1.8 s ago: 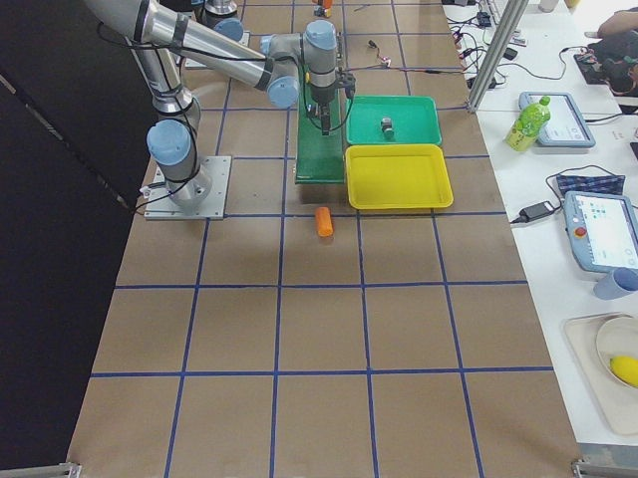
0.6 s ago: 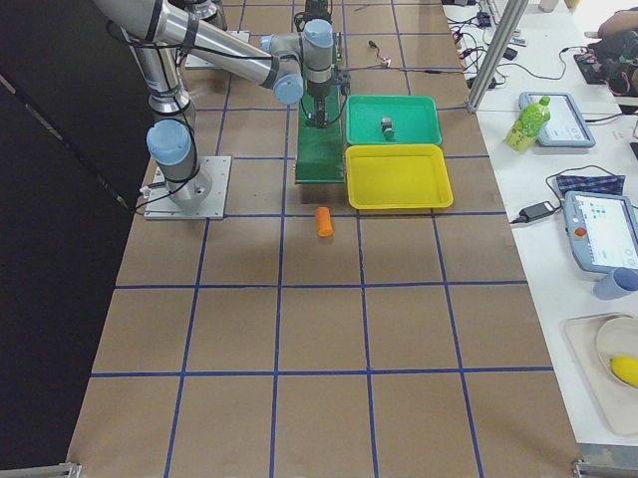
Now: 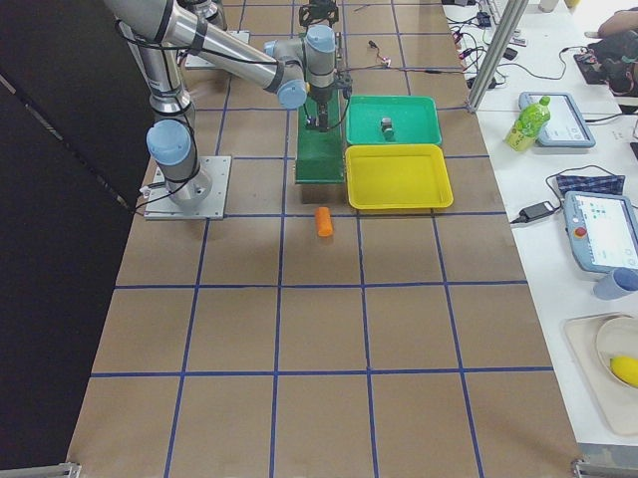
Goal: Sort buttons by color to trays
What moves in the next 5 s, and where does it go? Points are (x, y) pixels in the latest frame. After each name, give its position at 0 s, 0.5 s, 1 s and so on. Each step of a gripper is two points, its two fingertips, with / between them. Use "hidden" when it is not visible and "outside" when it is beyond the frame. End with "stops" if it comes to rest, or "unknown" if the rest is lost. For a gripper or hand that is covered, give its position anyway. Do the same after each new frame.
green push button: (317, 123) (330, 119) (344, 116) (361, 119) (379, 125) (376, 128) (373, 132) stops
yellow push button: hidden hidden (316, 96) (316, 97) (317, 100) (317, 103) (316, 106) (316, 109) (316, 111) (316, 114) (316, 117)
robot's left gripper: (327, 34)/(307, 37) (329, 12)/(312, 16) (332, 4)/(316, 7) (327, 6)/(315, 11) (323, 13)/(314, 18) (320, 14)/(316, 17) (324, 13)/(319, 15) (323, 18)/(315, 20) (318, 36)/(309, 36) (319, 44)/(308, 44) (333, 30)/(312, 33)
robot's right gripper: (321, 114)/(322, 132) (323, 123)/(325, 133) (342, 116)/(344, 124) (380, 113)/(383, 120) (386, 116)/(390, 125) (381, 105)/(389, 121) (355, 103)/(363, 119) (336, 119)/(343, 136) (334, 120)/(341, 137) (329, 107)/(334, 126) (322, 107)/(327, 124)

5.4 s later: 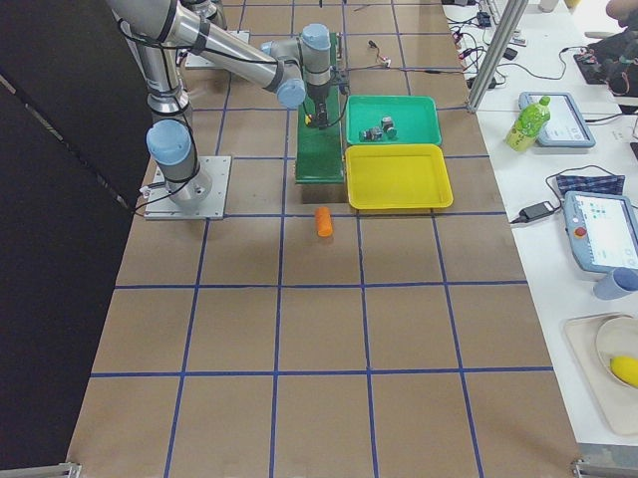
yellow push button: (316, 119) (334, 119) (356, 129) (386, 162) (397, 174) stops
robot's left gripper: (342, 8)/(320, 11) outside outside outside outside outside outside stops
robot's right gripper: (318, 113)/(322, 129) (328, 116)/(330, 124) (367, 125)/(370, 133) (398, 157)/(402, 165) (397, 151)/(407, 170) (382, 131)/(391, 151) (348, 120)/(356, 140) (317, 129)/(324, 149) (315, 126)/(322, 144) (309, 120)/(326, 135) (304, 119)/(327, 128)

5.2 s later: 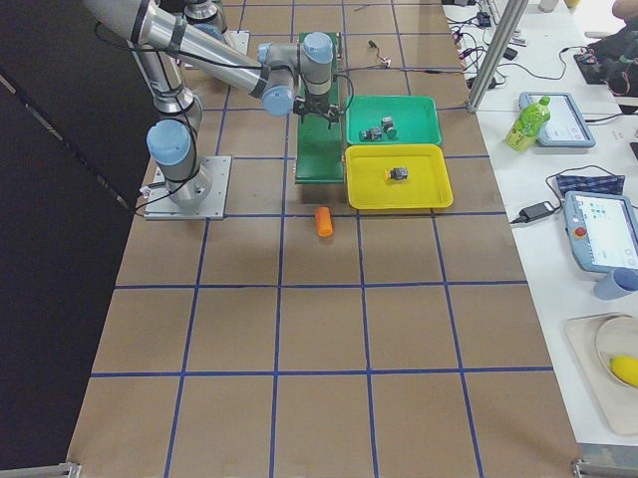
orange cylinder: hidden hidden hidden (319, 115) (319, 116) (319, 119) (319, 121) (319, 124) (319, 127) stops

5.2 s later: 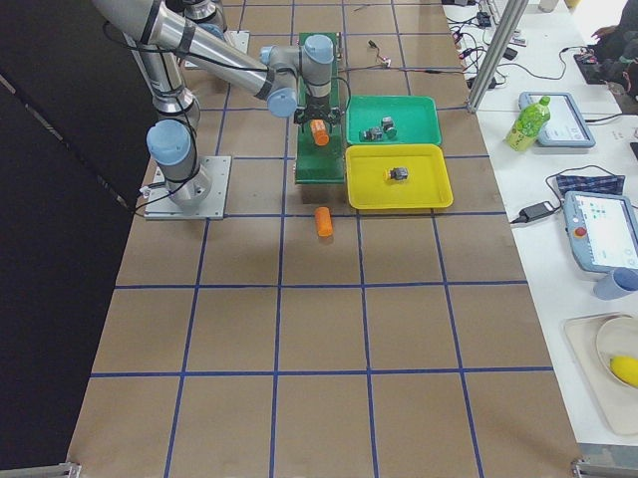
yellow push button: hidden hidden hidden hidden hidden (315, 123) (315, 125) (315, 128) (315, 131) (315, 133) (329, 133)
orange cylinder: (319, 132) (319, 135) (319, 139) (319, 142) (319, 145) (319, 148) (319, 151) (320, 154) (320, 157) (320, 160) (320, 164)

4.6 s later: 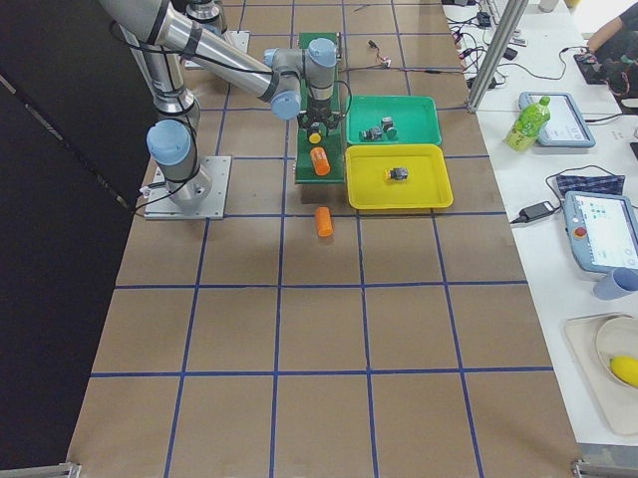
yellow push button: (315, 133) (335, 133) (356, 133) (371, 151) (377, 176) stops
orange cylinder: (320, 161) (320, 164) (320, 168) (320, 171) (326, 184) (340, 207) stops
robot's right gripper: (307, 135)/(327, 136) (317, 135)/(325, 135) (341, 130)/(350, 130) (370, 145)/(380, 144) (368, 145)/(390, 142) (356, 108)/(381, 107) (321, 70)/(350, 74) (321, 63)/(345, 77) (339, 58)/(347, 78) (348, 57)/(350, 77) (347, 62)/(348, 81)

